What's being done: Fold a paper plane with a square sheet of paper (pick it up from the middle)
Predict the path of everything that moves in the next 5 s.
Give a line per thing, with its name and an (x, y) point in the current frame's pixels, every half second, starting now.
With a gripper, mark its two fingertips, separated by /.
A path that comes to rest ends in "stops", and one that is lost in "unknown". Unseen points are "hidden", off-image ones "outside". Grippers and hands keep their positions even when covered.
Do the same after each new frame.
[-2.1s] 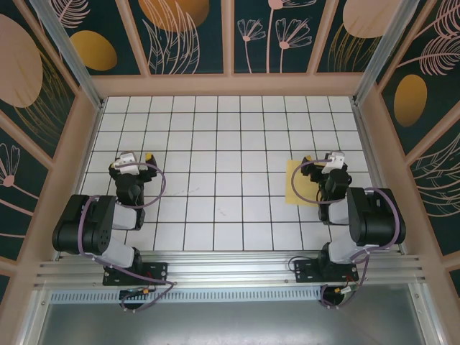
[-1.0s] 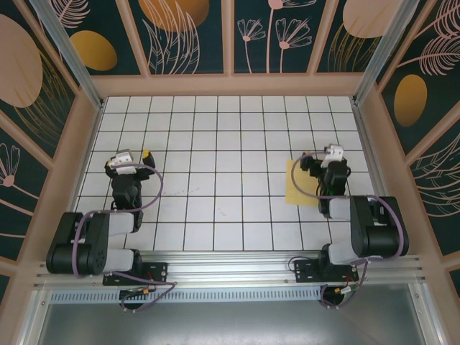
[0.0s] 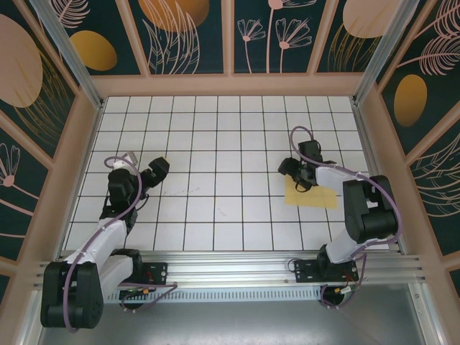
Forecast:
yellow square paper sheet: (310, 185) (279, 182) (253, 180) (250, 182) (245, 188) (245, 188) (245, 188) (245, 188) (245, 188) (244, 188) (226, 174)
robot's left gripper: (150, 170)/(165, 160) (167, 178)/(182, 169) (173, 179)/(187, 171) (185, 181)/(199, 173) (189, 178)/(203, 170) (186, 177)/(201, 169) stops
robot's right gripper: (283, 170)/(299, 179) (238, 169)/(254, 177) (244, 163)/(260, 170) (247, 176)/(263, 184) (238, 171)/(258, 175) (233, 183)/(256, 183) (233, 185)/(255, 185) (233, 184)/(255, 183) (233, 185)/(253, 184) (236, 184)/(251, 183) (224, 171)/(231, 172)

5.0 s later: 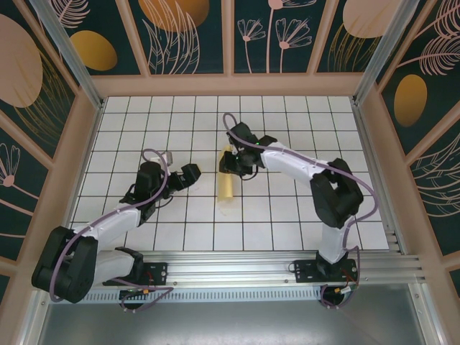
yellow square paper sheet: (226, 174) (232, 184) (236, 185) (241, 187) stops
robot's left gripper: (184, 176)/(199, 169) (188, 172)/(202, 165) (197, 174)/(210, 167) (206, 174)/(218, 168) (206, 174)/(218, 169) (207, 173)/(218, 168) (207, 174)/(218, 169) (207, 174)/(219, 169) (209, 172)/(219, 168) (227, 172)/(227, 172) (231, 180)/(231, 179)
robot's right gripper: (223, 170)/(230, 171) (231, 177)/(239, 181) (238, 179)/(252, 185) (246, 180)/(262, 186) (244, 182)/(261, 187) (243, 183)/(262, 187) stops

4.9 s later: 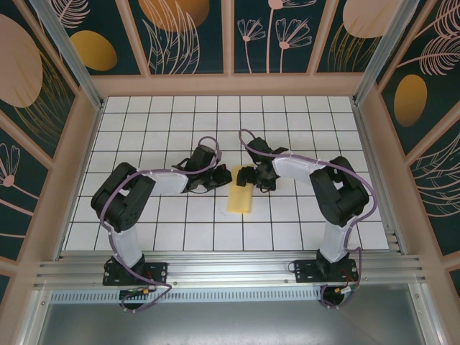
robot's right gripper: (243, 186)/(263, 189) (243, 186)/(263, 189) (242, 185)/(263, 188) (246, 177)/(264, 182) (244, 177)/(246, 178) (247, 189)/(249, 190) (250, 193)/(253, 195) (248, 197)/(250, 198) (247, 198)/(249, 200) (248, 205)/(250, 206) (245, 208)/(248, 209)

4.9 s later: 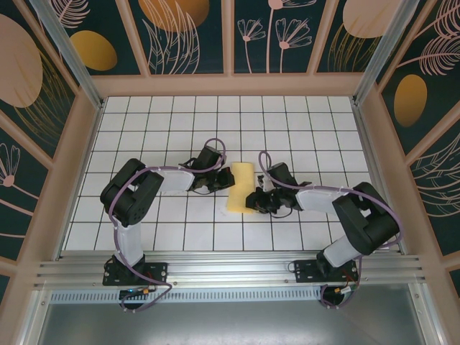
robot's right gripper: (245, 206)/(248, 207) (247, 208)/(250, 209) (249, 185)/(252, 186) (251, 188)/(253, 190) (248, 178)/(250, 180) (250, 181)/(252, 183) (251, 177)/(254, 179) (249, 166)/(252, 167) (252, 172)/(255, 174) (252, 167)/(255, 169) (252, 165)/(254, 167)

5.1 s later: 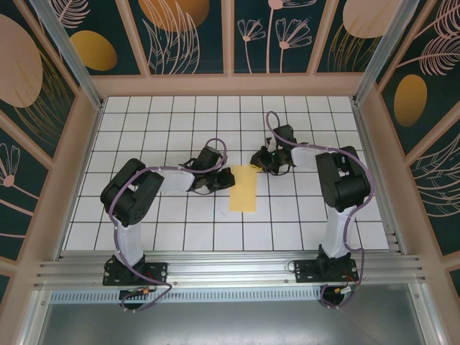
robot's left gripper: (233, 183)/(234, 183) (233, 183)/(234, 183) (233, 183)/(234, 183) (233, 183)/(234, 183) (227, 184)/(231, 183) (223, 187)/(230, 184) stops
robot's right gripper: (251, 164)/(254, 166) (252, 165)/(254, 167) (251, 164)/(254, 166) (254, 162)/(257, 164) (255, 177)/(262, 180) (250, 185)/(256, 188) stops

